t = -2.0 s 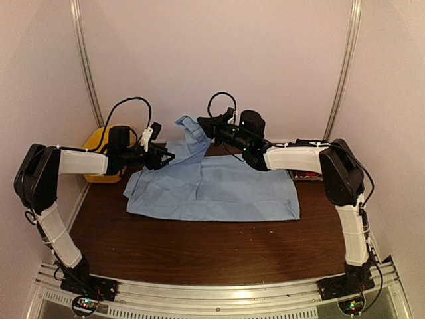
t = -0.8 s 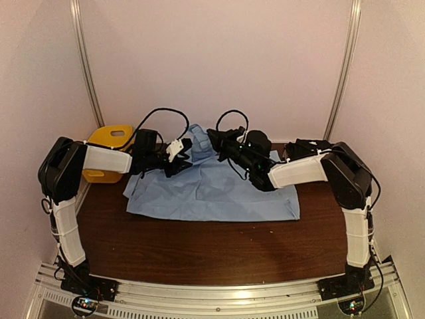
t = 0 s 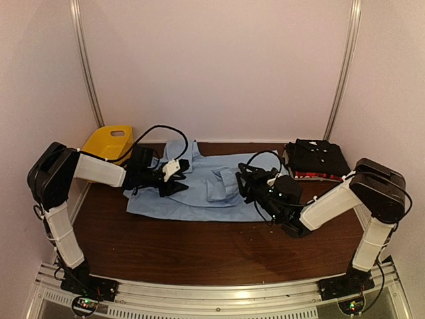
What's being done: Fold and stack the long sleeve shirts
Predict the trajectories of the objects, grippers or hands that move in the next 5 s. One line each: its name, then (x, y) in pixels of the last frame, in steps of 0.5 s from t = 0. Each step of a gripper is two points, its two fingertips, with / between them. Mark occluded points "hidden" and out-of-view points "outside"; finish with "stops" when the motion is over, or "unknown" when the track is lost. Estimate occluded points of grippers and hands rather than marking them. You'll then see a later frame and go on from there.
robot's left gripper: (185, 179)/(188, 188) (185, 172)/(188, 182) (177, 162)/(185, 171) (165, 160)/(179, 166) (166, 166)/(178, 170) (166, 167)/(178, 171) (165, 175)/(177, 175) (165, 187)/(176, 186) (163, 193)/(173, 192) (160, 193)/(171, 192) (160, 188)/(172, 187)
robot's right gripper: (241, 164)/(238, 173) (242, 167)/(247, 182) (227, 167)/(246, 167) (249, 185)/(266, 183) (249, 192)/(260, 193) (250, 193)/(254, 194) (263, 188)/(263, 188) (278, 201)/(279, 202) (279, 199)/(284, 203) (277, 198)/(287, 203) (273, 187)/(285, 191)

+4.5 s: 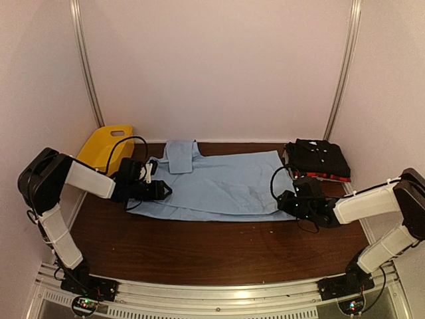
light blue long sleeve shirt: (212, 187) (212, 187) (212, 187) (212, 187) (212, 187) (212, 187) (212, 187) (212, 187) (213, 187) (214, 193) (213, 202)
robot's left gripper: (160, 192)/(171, 191) (160, 188)/(172, 187) (161, 188)/(172, 187) (161, 188)/(172, 187) (161, 188)/(172, 187) (160, 188)/(172, 187) (159, 187)/(171, 187) (172, 187)/(182, 189) (172, 202)/(181, 202) (173, 211)/(182, 212) (168, 231)/(179, 233)
robot's right gripper: (278, 198)/(287, 203) (272, 187)/(283, 190) (266, 198)/(278, 199) (267, 199)/(276, 200) (274, 200)/(275, 200) (284, 197)/(284, 197) (280, 202)/(290, 203) (277, 195)/(289, 196) (270, 206)/(281, 207) (273, 210)/(285, 211) (279, 226)/(291, 228)

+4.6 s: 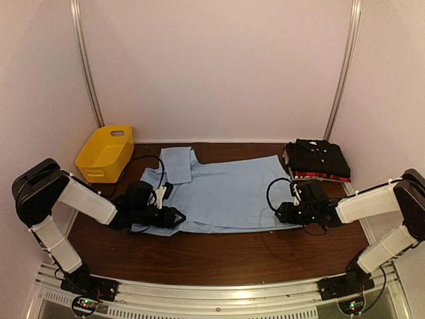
light blue long sleeve shirt: (214, 196) (212, 205) (211, 213) (211, 217) (211, 217) (211, 217) (210, 217) (210, 216) (209, 213) (208, 211) (206, 208)
robot's left gripper: (175, 217)/(185, 219) (163, 234)/(174, 235) (150, 236)/(164, 238) (141, 194)/(165, 195) (149, 190)/(167, 189) (156, 194)/(169, 192) (167, 191)/(170, 191) (166, 169)/(167, 168) (160, 144)/(160, 144) (156, 143)/(156, 143) (149, 126)/(149, 126)
robot's right gripper: (275, 214)/(286, 215) (280, 231)/(291, 233) (284, 238)/(297, 240) (279, 200)/(305, 202) (269, 183)/(294, 183) (258, 176)/(282, 175) (259, 174)/(282, 174) (262, 178)/(285, 178) (274, 169)/(296, 170) (273, 159)/(294, 157) (271, 171)/(289, 165)

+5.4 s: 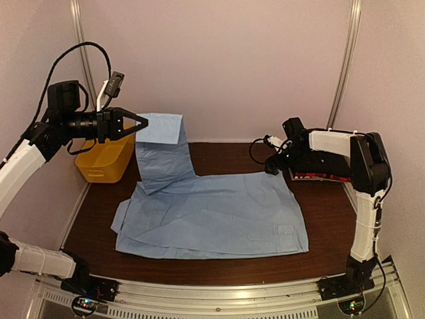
light blue long sleeve shirt: (205, 206) (205, 206) (205, 207) (206, 208) (205, 209) (203, 211) (201, 214) (200, 217) (202, 219) (204, 222) (205, 223)
robot's left gripper: (148, 123)/(148, 123) (148, 122)/(148, 122) (149, 124)/(148, 124) (150, 129)/(150, 129) (140, 128)/(140, 128) (126, 134)/(126, 134) (121, 145)/(121, 146) (115, 149)/(115, 149) (110, 161)/(110, 162) (124, 170)/(124, 171) (129, 171)/(129, 171)
robot's right gripper: (267, 171)/(281, 162) (268, 177)/(278, 168) (272, 177)/(276, 174) (276, 176)/(276, 176) (281, 176)/(281, 176) (281, 182)/(281, 182) (281, 197)/(282, 196) (283, 199)/(292, 195) (252, 196)/(260, 194) (252, 212)/(258, 210) (256, 211)/(264, 208)

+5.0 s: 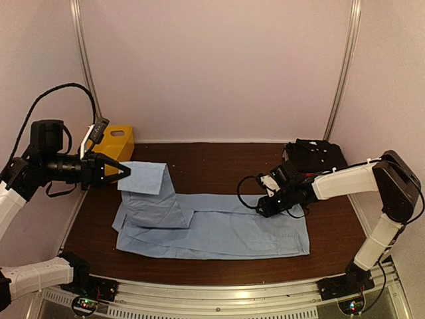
robot's left gripper: (130, 171)/(130, 171) (138, 171)/(138, 171) (162, 180)/(163, 180) (196, 194)/(196, 194) (206, 194)/(206, 193) (207, 194)/(207, 193) (206, 196)/(206, 195) (181, 182)/(186, 180) (161, 176)/(172, 177) (157, 200)/(169, 200) (153, 205)/(166, 206)
robot's right gripper: (256, 211)/(265, 208) (263, 214)/(272, 211) (260, 208)/(270, 204) (239, 207)/(250, 197) (214, 211)/(229, 196) (201, 208)/(215, 195) (211, 202)/(212, 202) (213, 196)/(213, 196) (217, 190)/(218, 190) (223, 184)/(224, 184) (242, 180)/(242, 180)

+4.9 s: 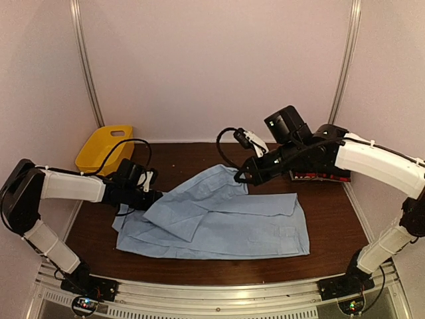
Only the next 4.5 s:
robot's left gripper: (154, 204)/(167, 205) (151, 204)/(164, 205) (150, 203)/(164, 205) (147, 188)/(162, 190) (140, 181)/(156, 183) (138, 181)/(155, 183) (147, 188)/(162, 190) (169, 198)/(181, 203) (173, 209)/(186, 216) (172, 214)/(185, 223)
robot's right gripper: (236, 179)/(237, 179) (261, 190)/(261, 190) (261, 193)/(261, 193) (262, 199)/(263, 199) (270, 206)/(271, 206) (274, 202)/(276, 202) (276, 199)/(278, 199) (279, 194)/(281, 194) (273, 188)/(278, 188) (226, 206)/(231, 204)

